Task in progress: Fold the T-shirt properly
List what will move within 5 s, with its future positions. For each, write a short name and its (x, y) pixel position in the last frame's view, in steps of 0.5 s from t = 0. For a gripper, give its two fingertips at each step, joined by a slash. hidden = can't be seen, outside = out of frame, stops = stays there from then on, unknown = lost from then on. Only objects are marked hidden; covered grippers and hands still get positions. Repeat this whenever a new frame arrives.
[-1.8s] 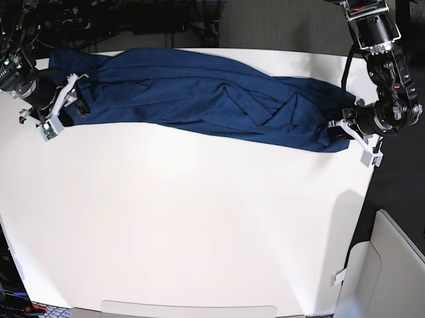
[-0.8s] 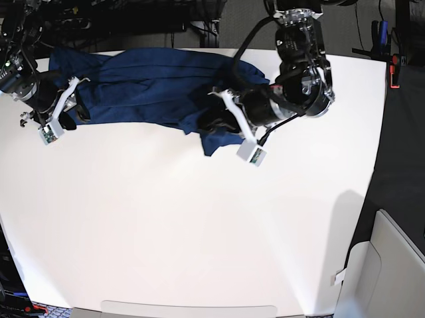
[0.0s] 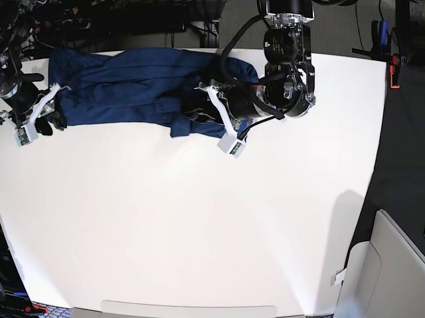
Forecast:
robot's left gripper: (191, 114)/(182, 109) (241, 107)/(228, 101) (207, 98)/(196, 91) (198, 80)/(197, 79) (194, 64)/(190, 57) (240, 91)/(232, 82) (230, 86)/(221, 77) (210, 107)/(205, 103) (246, 152)/(242, 151) (273, 129)/(265, 127) (273, 104)/(265, 99)
robot's right gripper: (65, 121)/(53, 126) (63, 115)/(51, 120) (64, 115)/(53, 120) (63, 118)/(52, 123) (63, 119)/(52, 124) (61, 103)/(50, 108) (65, 81)/(54, 86) (71, 89)/(60, 93) (71, 93)/(60, 97) (66, 94)/(55, 98) (65, 90)/(54, 95)

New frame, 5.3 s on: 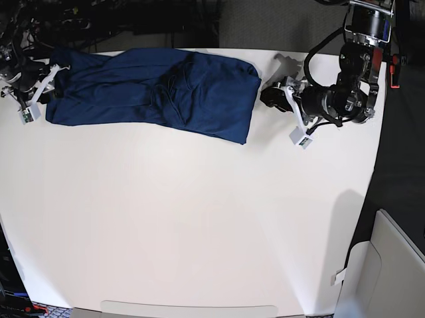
navy blue T-shirt: (155, 91) (155, 91) (154, 91) (162, 97) (167, 99) (172, 99) (177, 100) (176, 102) (179, 105) (194, 106) (199, 105)
robot's left gripper: (276, 101)/(265, 96) (264, 97)/(254, 93) (242, 88)/(233, 84) (258, 107)/(256, 107) (270, 107)/(268, 106) (269, 107)/(267, 107) (265, 104)/(264, 104) (254, 100)/(252, 100) (238, 96)/(236, 96) (240, 93)/(238, 93) (257, 101)/(253, 100)
robot's right gripper: (63, 90)/(51, 94) (63, 90)/(52, 94) (61, 85)/(50, 90) (47, 78)/(36, 83) (66, 77)/(51, 82) (84, 77)/(70, 80) (112, 87)/(98, 90) (105, 96)/(102, 97) (120, 136)/(117, 137) (235, 126)/(233, 128) (239, 114)/(230, 123)

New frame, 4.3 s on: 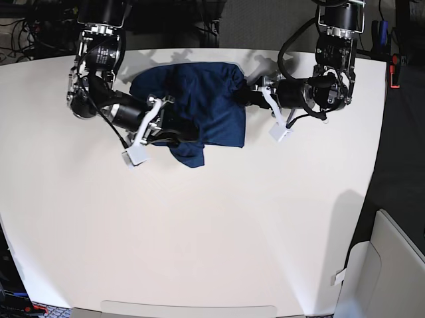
navy blue T-shirt: (193, 106) (197, 105) (201, 104) (204, 104) (204, 104) (207, 103) (210, 104) (212, 106) (212, 108) (222, 105) (227, 105)
robot's left gripper: (240, 95)/(238, 94) (241, 94)/(239, 93) (272, 112)/(267, 112) (245, 104)/(240, 101) (224, 94)/(219, 89) (246, 81)/(240, 77) (262, 102)/(255, 98) (232, 93)/(228, 90) (231, 79)/(227, 76) (270, 107)/(266, 104) (265, 118)/(261, 115)
robot's right gripper: (198, 130)/(195, 132) (244, 108)/(236, 115) (210, 126)/(200, 137) (142, 130)/(133, 136) (166, 125)/(157, 131) (195, 134)/(186, 140) (229, 126)/(222, 134) (234, 143)/(227, 151) (233, 142)/(225, 150) (203, 131)/(196, 139) (206, 139)/(198, 147)

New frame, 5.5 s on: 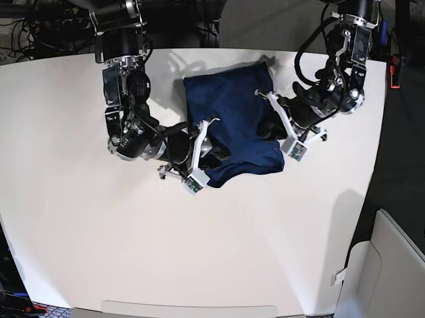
navy blue T-shirt: (234, 123) (229, 123) (218, 126) (180, 137) (143, 149) (128, 152) stops
robot's left gripper: (265, 133)/(260, 130) (331, 134)/(326, 133) (336, 133)/(331, 132) (334, 125)/(329, 124) (341, 116)/(336, 115) (350, 114)/(345, 113) (373, 69)/(369, 69) (357, 8)/(353, 8) outside outside outside
robot's right gripper: (226, 148)/(218, 156) (272, 110)/(266, 119) (231, 109)/(225, 117) (165, 139)/(158, 147) (151, 148)/(143, 155) (160, 139)/(152, 148) (135, 80)/(126, 87) (75, 4)/(66, 8) outside outside/(132, 1) (166, 14)/(158, 17)

